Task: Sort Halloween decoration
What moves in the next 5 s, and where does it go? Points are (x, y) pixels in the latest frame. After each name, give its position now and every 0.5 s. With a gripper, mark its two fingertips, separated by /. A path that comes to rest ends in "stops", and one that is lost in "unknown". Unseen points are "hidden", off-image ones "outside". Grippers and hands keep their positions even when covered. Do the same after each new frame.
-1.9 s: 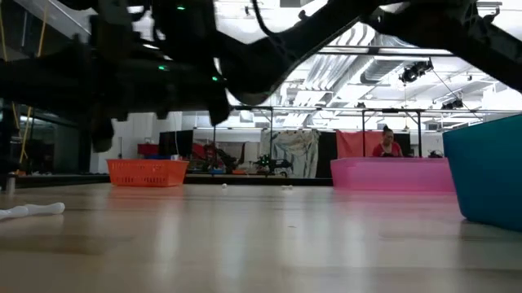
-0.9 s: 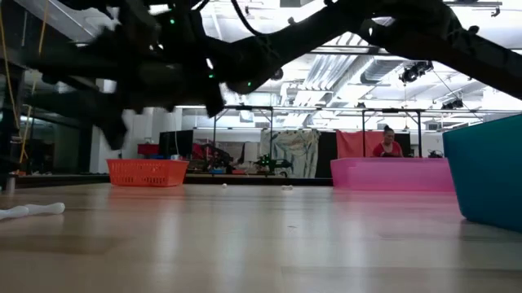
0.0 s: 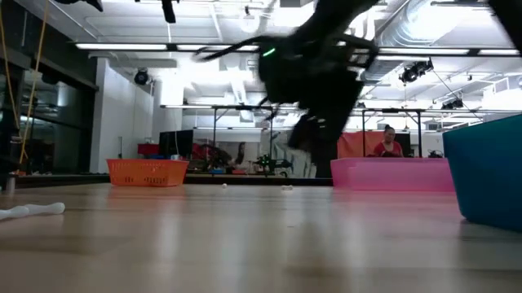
robot's left gripper: outside outside (234, 19)/(234, 19) (237, 14)/(237, 14) (237, 14)/(237, 14) outside outside stops
robot's right gripper: (332, 140)/(319, 162) (300, 41)/(301, 61) (283, 10)/(284, 27) (283, 17)/(283, 19) (283, 18)/(283, 18) (285, 43)/(285, 43) (287, 127)/(287, 127) (287, 172)/(287, 172) (289, 186)/(289, 185) (293, 190)/(292, 189) (295, 191)/(294, 191)

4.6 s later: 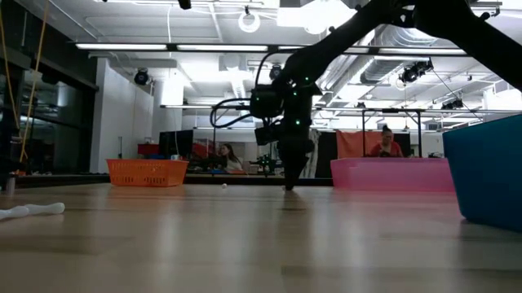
small white toy bone: (287, 188) (299, 190) (311, 192) hidden hidden hidden hidden hidden hidden hidden hidden
robot's left gripper: outside outside outside outside (225, 12)/(225, 12) (227, 12)/(227, 12) outside outside outside outside outside
robot's right gripper: (293, 190)/(293, 190) (294, 191)/(294, 191) (310, 188)/(310, 188) (333, 151)/(333, 151) (258, 23)/(258, 23) (254, 8)/(254, 8) (241, 33)/(241, 33) (137, 95)/(137, 95) outside outside outside

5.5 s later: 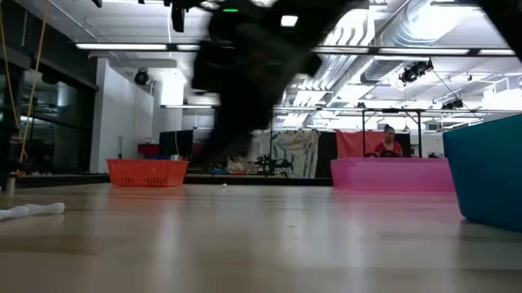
robot's left gripper: outside outside outside (214, 12)/(214, 12) (206, 7)/(206, 7) (207, 16)/(207, 16) (196, 26)/(196, 26) (93, 63)/(82, 47) (85, 126)/(72, 107) (66, 163)/(56, 158) (61, 208)/(51, 212)
robot's right gripper: (196, 163)/(196, 164) (310, 79)/(310, 79) outside (266, 3)/(266, 3) (267, 9)/(267, 9) (267, 10)/(267, 10) (268, 19)/(268, 19) (274, 45)/(274, 45) (292, 81)/(292, 81) stops

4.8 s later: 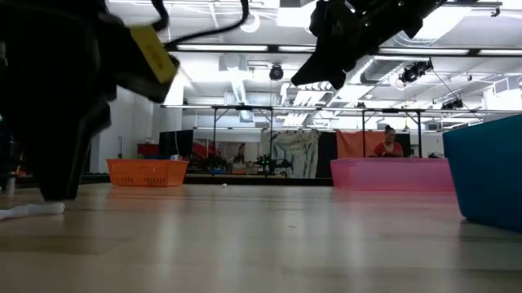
small white toy bone: (44, 209) (51, 206) (58, 203) (103, 177) (203, 49) hidden hidden hidden hidden hidden hidden
robot's left gripper: (66, 195)/(57, 197) (48, 216)/(39, 220) (41, 226)/(40, 227) (115, 174)/(115, 174) (226, 33)/(226, 32) (203, 1)/(203, 1) outside outside outside outside outside
robot's right gripper: (294, 83)/(294, 83) (294, 84)/(294, 84) (294, 84)/(294, 84) (294, 83)/(294, 83) (306, 30)/(306, 30) outside outside outside (287, 14)/(287, 14) (287, 22)/(287, 22) (287, 25)/(287, 25)

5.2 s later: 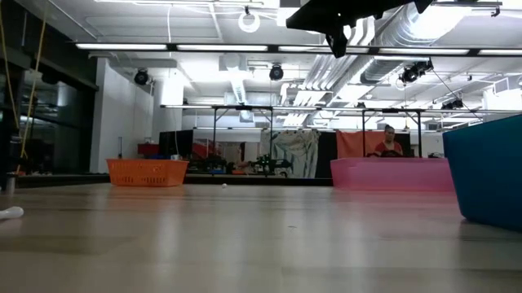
small white toy bone: (5, 214) (5, 214) (5, 214) (5, 214) (5, 214) (5, 214) (9, 214) (15, 213) (16, 213) (32, 213) (111, 141)
robot's left gripper: outside outside outside outside (125, 53)/(125, 53) (58, 142)/(58, 142) (41, 166)/outside (42, 211)/outside (56, 217)/(20, 220) (48, 218)/(46, 218) (94, 158)/(94, 158)
robot's right gripper: (287, 25)/(287, 25) (285, 11)/(285, 11) outside outside outside (287, 8)/(287, 8) (289, 20)/(289, 20) stops

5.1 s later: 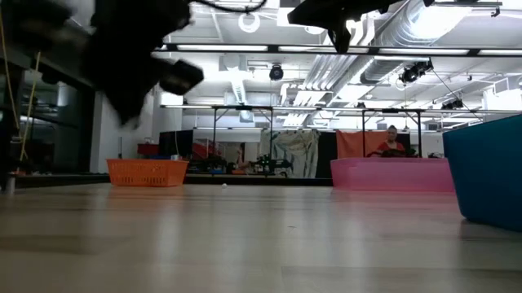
robot's left gripper: (128, 128)/(128, 128) outside outside outside outside outside outside (164, 6)/outside outside (223, 4)/(223, 4) (236, 77)/(236, 77)
robot's right gripper: (289, 21)/(289, 21) (288, 16)/(288, 16) outside outside (288, 14)/(288, 14) (289, 22)/(289, 22) (292, 29)/(292, 29) (288, 17)/(288, 17) (285, 7)/(285, 7) (284, 1)/(284, 1) (284, 14)/(284, 14)

